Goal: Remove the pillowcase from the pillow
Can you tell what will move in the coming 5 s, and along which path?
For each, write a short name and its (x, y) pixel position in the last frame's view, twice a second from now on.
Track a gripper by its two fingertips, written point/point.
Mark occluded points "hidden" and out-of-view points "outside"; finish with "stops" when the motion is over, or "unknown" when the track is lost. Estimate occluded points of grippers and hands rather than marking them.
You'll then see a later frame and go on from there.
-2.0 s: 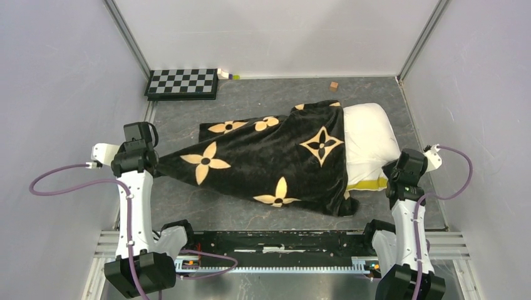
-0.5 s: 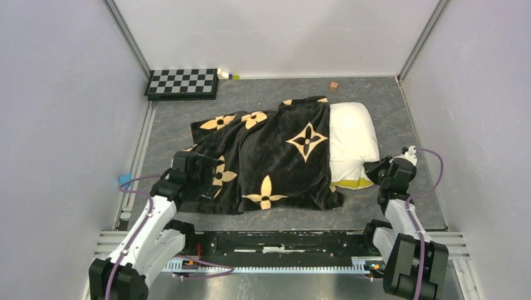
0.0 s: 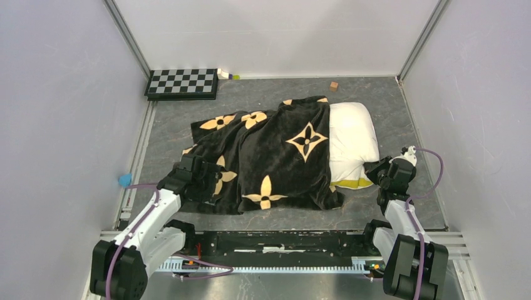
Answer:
black pillowcase with tan flowers: (262, 160) (262, 159) (261, 157) (255, 153) (247, 159) (239, 165) (230, 170) (222, 171) (218, 172) (216, 172) (211, 172)
white pillow with yellow edge: (314, 150) (314, 150) (314, 150) (314, 149) (320, 155) (323, 162) (323, 167) (317, 164) (314, 162) stops
robot's left gripper: (223, 194)/(227, 172) (231, 204)/(237, 183) (227, 181)/(227, 181) (182, 167)/(182, 167) (158, 164)/(158, 164) (136, 168)/(136, 168) (149, 168)/(151, 153) (189, 153)/(202, 136) (220, 156)/(238, 149) (252, 171)/(270, 177) (242, 166)/(250, 166)
robot's right gripper: (365, 164)/(365, 164) (365, 165)/(365, 165) (368, 165)/(368, 165) (367, 168)/(368, 168) (379, 173)/(379, 173) (392, 178)/(392, 178) (384, 165)/(390, 172) (359, 138)/(379, 148) (342, 128)/(364, 129) (295, 174)/(313, 164) (304, 170)/(325, 164)

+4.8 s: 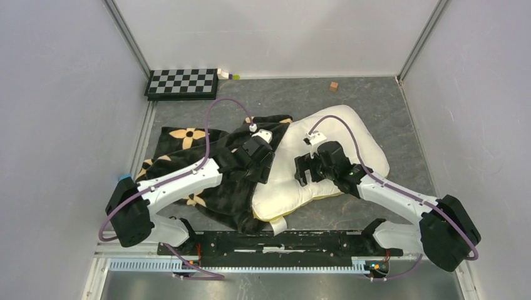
black pillowcase with tan flowers: (216, 172) (206, 172) (200, 172) (200, 172) (202, 172) (206, 170) (220, 166) (213, 158) (205, 145) (202, 134) (200, 128)
white pillow with yellow edge: (314, 162) (309, 160) (305, 162) (305, 162) (310, 159) (318, 151) (342, 120) stops
robot's left gripper: (249, 170)/(266, 175) (222, 166)/(225, 165) (199, 164)/(200, 164) (211, 160)/(212, 160) (215, 159)/(215, 159) (218, 168)/(218, 168) (212, 167)/(213, 167) (206, 142)/(206, 142) (182, 46)/(183, 46) (211, 59)/(226, 42) (205, 133)/(223, 122)
robot's right gripper: (297, 175)/(316, 166) (325, 164)/(348, 165) (340, 159)/(363, 164) (286, 162)/(306, 150) (253, 192)/(268, 172) (262, 190)/(279, 172) (329, 161)/(354, 157) (321, 157)/(345, 151) (321, 155)/(345, 149) (320, 152)/(345, 146) (327, 144)/(353, 140)

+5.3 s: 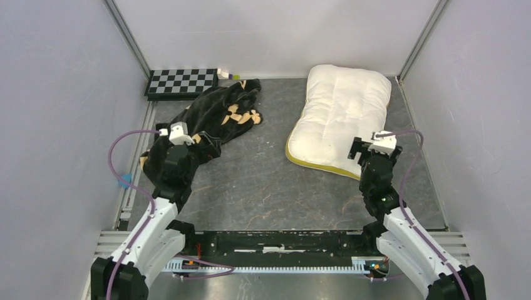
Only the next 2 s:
robot's left gripper: (199, 145)/(219, 139) (193, 148)/(214, 144) (193, 149)/(214, 148) (192, 143)/(214, 143) (188, 143)/(210, 142)

